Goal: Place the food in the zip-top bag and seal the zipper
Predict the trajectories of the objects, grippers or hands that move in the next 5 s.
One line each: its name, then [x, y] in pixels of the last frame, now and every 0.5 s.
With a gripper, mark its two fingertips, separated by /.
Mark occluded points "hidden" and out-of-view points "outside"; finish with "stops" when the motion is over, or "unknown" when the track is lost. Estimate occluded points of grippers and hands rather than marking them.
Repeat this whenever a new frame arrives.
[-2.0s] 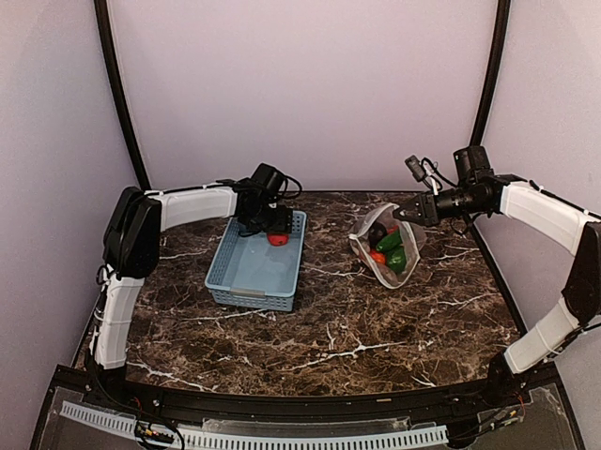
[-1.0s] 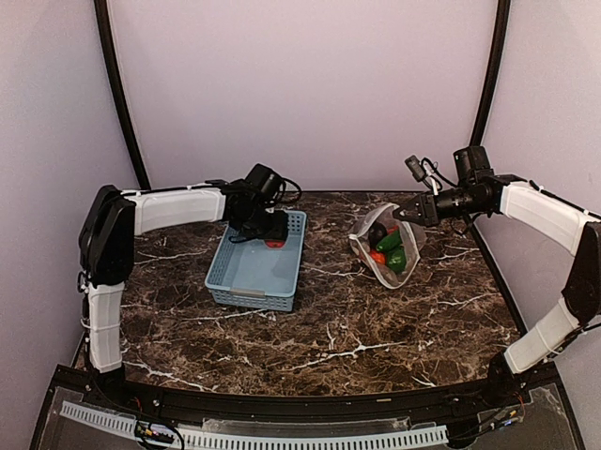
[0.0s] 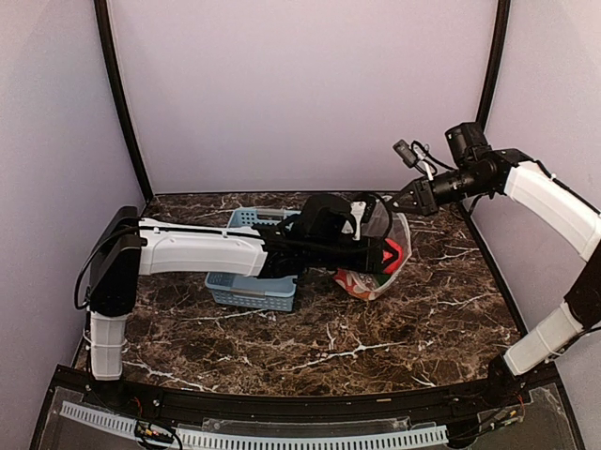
red toy fruit: [388, 255] [367, 271] [368, 273] [394, 279] [378, 278] [379, 278] [375, 275] [368, 271] [365, 271] [365, 276] [364, 276]
clear polka-dot zip-top bag: [375, 255] [383, 256] [376, 255] [376, 257] [373, 254] [373, 254] [367, 256] [359, 260] [355, 262] [349, 265] [347, 267]
robot's left gripper: [377, 253]/[396, 255] [364, 246]/[400, 249] [353, 218]/[391, 229] [335, 228]/[355, 231] [349, 272]/[364, 272] [353, 276]/[360, 274] [358, 264]/[358, 264] [351, 226]/[351, 226] [344, 252]/[344, 252] [345, 234]/[345, 234] [341, 234]/[341, 234]
robot's right gripper: [387, 206]/[387, 206] [386, 210]/[386, 210] [386, 208]/[386, 208] [385, 208]/[385, 208] [385, 206]/[385, 206] [384, 206]/[384, 206] [385, 205]/[385, 205] [390, 198]/[392, 196] [397, 225]/[398, 213] [372, 257]/[371, 241] [367, 267]/[366, 255]

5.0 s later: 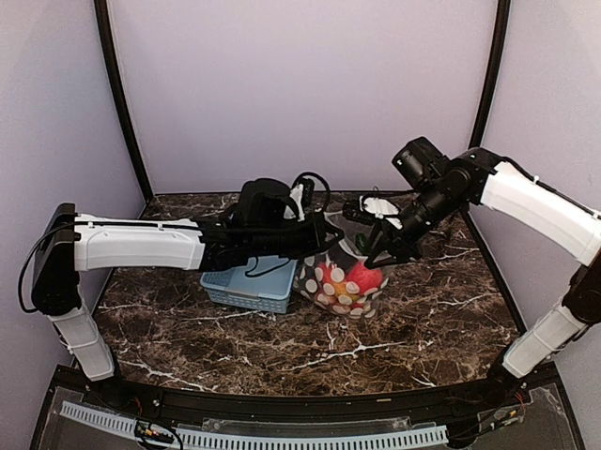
red toy fruit: [364, 277] [363, 271] [380, 281] [377, 271] [363, 237] [362, 266] [363, 266] [363, 263] [366, 262] [371, 252] [373, 250]
clear polka-dot zip-top bag: [347, 267] [347, 268] [368, 283] [369, 285] [351, 263] [347, 289] [347, 291] [347, 290] [354, 281] [358, 265] [362, 266]
robot's left gripper: [342, 234]/[342, 234] [322, 223]/[343, 220] [292, 231]/[312, 248] [321, 228]/[333, 240] [301, 220]/[316, 231] [320, 242]/[327, 252] [340, 238]/[340, 245] [340, 240]/[340, 242] [339, 231]/[339, 231] [341, 213]/[341, 213] [348, 225]/[348, 225]
robot's right gripper: [367, 266]/[367, 254] [367, 256]/[367, 255] [378, 258]/[378, 257] [379, 251]/[379, 251] [359, 237]/[359, 237] [368, 288]/[367, 287] [368, 288]/[367, 287] [368, 285]/[367, 284] [387, 260]/[387, 259] [392, 235]/[391, 222] [349, 224]/[349, 215]

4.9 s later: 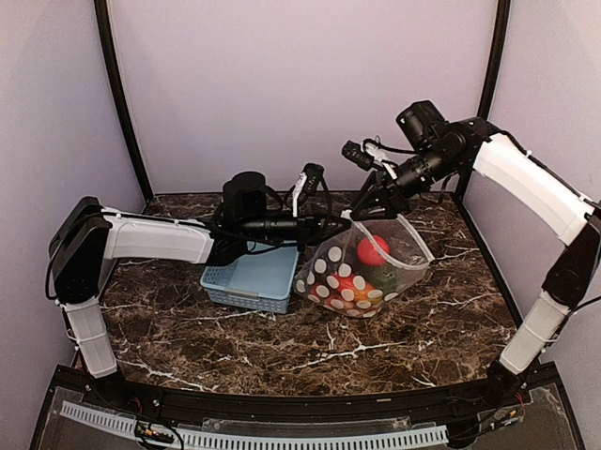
robot's left gripper: [348, 224]/[348, 224] [347, 227]/[347, 227] [345, 227]/[345, 227] [344, 228]/[345, 229] [346, 235]/[347, 240] [345, 236]/[345, 236] [333, 232]/[333, 232] [327, 224]/[327, 224] stops
robot's right gripper: [353, 218]/[353, 208] [343, 222]/[343, 218] [346, 221]/[346, 219] [345, 222]/[345, 220] [345, 228]/[345, 226] [346, 228]/[346, 226] [346, 227]/[346, 225] [370, 222]/[371, 220] [397, 227]/[397, 225] [420, 230]/[420, 228] [431, 232]/[431, 230]

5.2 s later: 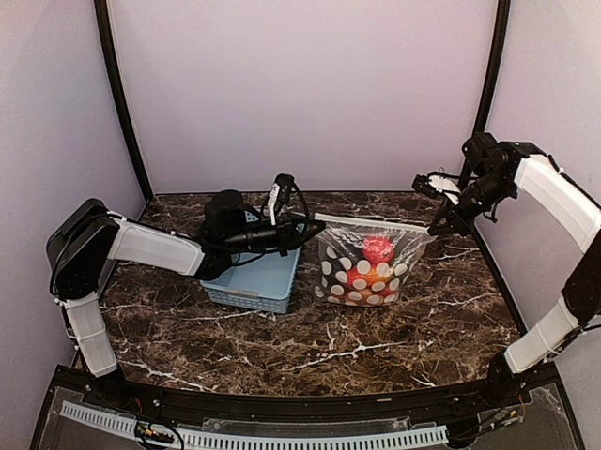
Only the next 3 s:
red toy fruit: [377, 250] [382, 236] [381, 236] [379, 258] [370, 281] stops
clear polka-dot zip-top bag: [369, 259] [373, 244] [376, 238] [376, 251] [365, 268] stops
robot's left gripper: [322, 224]/[322, 224] [332, 206]/[332, 206] [333, 185]/[334, 185] [320, 239]/[325, 244] [279, 198]/[302, 214] [192, 165]/[228, 174] [190, 188]/[225, 197]
robot's right gripper: [432, 232]/[433, 231] [433, 217]/[434, 216] [428, 194]/[429, 193] [423, 255]/[425, 246] [419, 236]/[425, 223] [429, 177]/[456, 167] [428, 191]/[455, 184]

